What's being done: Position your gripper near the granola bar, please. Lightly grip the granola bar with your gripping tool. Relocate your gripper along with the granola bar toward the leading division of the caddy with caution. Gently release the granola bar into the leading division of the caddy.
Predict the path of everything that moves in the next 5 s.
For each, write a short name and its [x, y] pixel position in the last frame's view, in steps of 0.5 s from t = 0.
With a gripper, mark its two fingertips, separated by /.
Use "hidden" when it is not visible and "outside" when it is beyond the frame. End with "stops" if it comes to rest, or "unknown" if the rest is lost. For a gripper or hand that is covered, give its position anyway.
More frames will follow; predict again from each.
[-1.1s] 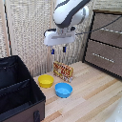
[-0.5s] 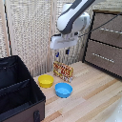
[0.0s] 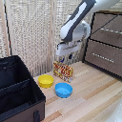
yellow granola bar box: [63, 72] [63, 72] [63, 72] [64, 69] [64, 65] [66, 59] [69, 45] [72, 33] [72, 29] [71, 26] [62, 30]
gripper: [71, 59]/[64, 61] [72, 66]/[64, 68] [69, 69]/[62, 72] [68, 70]/[63, 71] [66, 69]/[64, 70] [67, 58]/[65, 58] [71, 43]/[68, 43] [73, 31]/[70, 31] [74, 27]/[71, 26] [75, 25]/[71, 24] [66, 27]/[62, 26]

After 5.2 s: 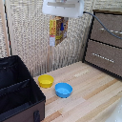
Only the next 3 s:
yellow granola bar box: [59, 31] [48, 39] [38, 49] [29, 59] [20, 70] [15, 80] [14, 84]
gripper: [61, 29]/[58, 29] [52, 37]/[48, 36] [42, 45]/[39, 44] [33, 54]/[30, 53] [23, 64]/[20, 63] [15, 76]/[12, 74] [17, 81]/[14, 79]

